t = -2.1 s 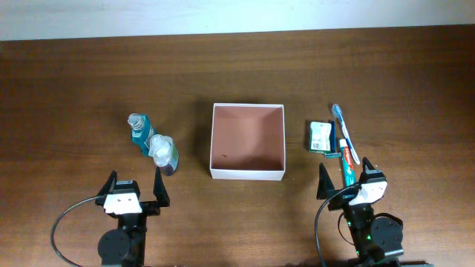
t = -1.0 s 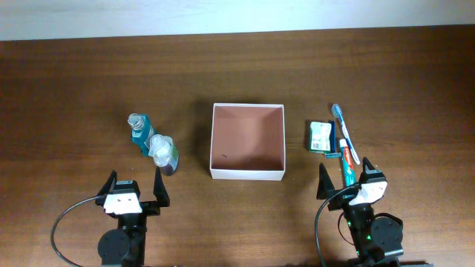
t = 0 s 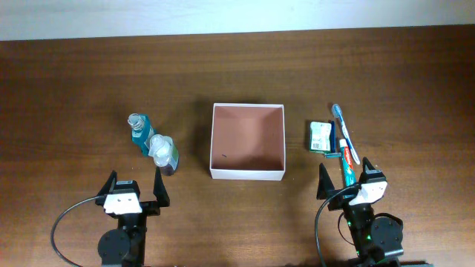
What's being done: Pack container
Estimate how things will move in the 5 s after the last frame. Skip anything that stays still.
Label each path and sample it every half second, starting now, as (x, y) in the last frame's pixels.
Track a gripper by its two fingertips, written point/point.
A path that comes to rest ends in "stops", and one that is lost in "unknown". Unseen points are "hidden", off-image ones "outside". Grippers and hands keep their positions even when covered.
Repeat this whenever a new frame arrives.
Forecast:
robot's left gripper: (116, 171)/(157, 168) (116, 171)/(157, 168) (118, 170)/(158, 168) (156, 162)/(193, 182) (126, 160)/(173, 176) (125, 146)/(169, 156) (137, 143)/(170, 148) (145, 139)/(170, 143) (149, 138)/(173, 141) (152, 138)/(173, 141) (156, 138)/(170, 140)

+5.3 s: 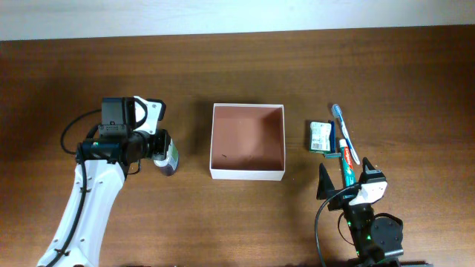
clear-capped bottle of purple liquid: (164, 155) (164, 156) (164, 156) (164, 156) (164, 156) (165, 157) (167, 158) (170, 158) (177, 146) (206, 130) (223, 125)
robot's left gripper: (158, 138)/(170, 139) (158, 139)/(169, 141) (156, 143)/(172, 145) (156, 143)/(171, 145) (155, 143)/(170, 145) (156, 142)/(168, 144) (157, 143)/(167, 144) (162, 138)/(172, 140) (168, 117)/(179, 120) (200, 95)/(210, 99) (226, 88)/(236, 92)

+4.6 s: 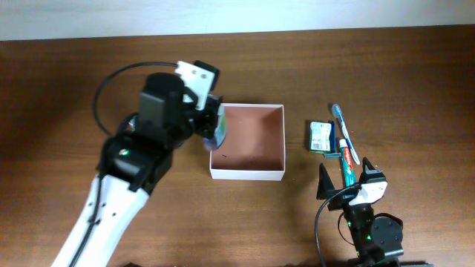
clear-capped bottle of purple liquid: (213, 127) (226, 125) (232, 122) (228, 123) (225, 124) (223, 123) stops
robot's left gripper: (209, 93)/(220, 97) (226, 88)/(237, 91) (227, 87)/(237, 89) (223, 86)/(232, 88) (222, 90)/(231, 91) (221, 90)/(230, 91) (221, 93)/(229, 95) (214, 97)/(233, 100) (203, 93)/(230, 97) (162, 114)/(196, 115) (119, 116)/(162, 115)

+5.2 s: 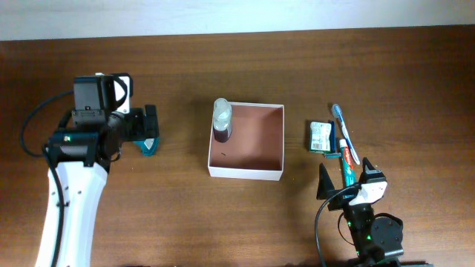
robot's left gripper: (113, 119)/(154, 117) (130, 126)/(159, 124) (125, 122)/(162, 120) (124, 124)/(147, 122) (128, 122)/(146, 120) (128, 120)/(146, 119) (129, 120)/(146, 119) (133, 121)/(147, 120) (133, 119)/(146, 118) (133, 118)/(146, 117) (131, 115)/(142, 114)

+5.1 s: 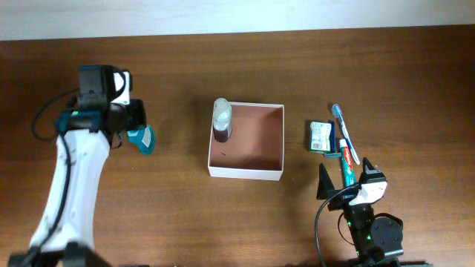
teal mouthwash bottle: (140, 133) (165, 138) (190, 142) (210, 144) (217, 146) (217, 148) stops
robot's left gripper: (129, 114)/(140, 112) (164, 113)/(176, 114) (185, 120)/(197, 121) (197, 121)/(209, 121) (207, 122)/(219, 122) (210, 123)/(221, 123) (211, 125)/(222, 125) (211, 126)/(222, 127) (211, 126)/(222, 126) (208, 126)/(225, 126) (206, 123)/(223, 123)

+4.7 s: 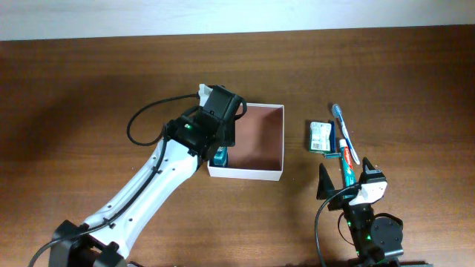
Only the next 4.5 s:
robot's left gripper: (208, 126)/(225, 126) (200, 126)/(217, 126) (180, 138)/(190, 137) (185, 143)/(185, 143) (195, 151)/(195, 151) (200, 162)/(203, 162) (196, 161)/(206, 161) (200, 161)/(210, 162) (201, 160)/(201, 160) (201, 157)/(201, 157)

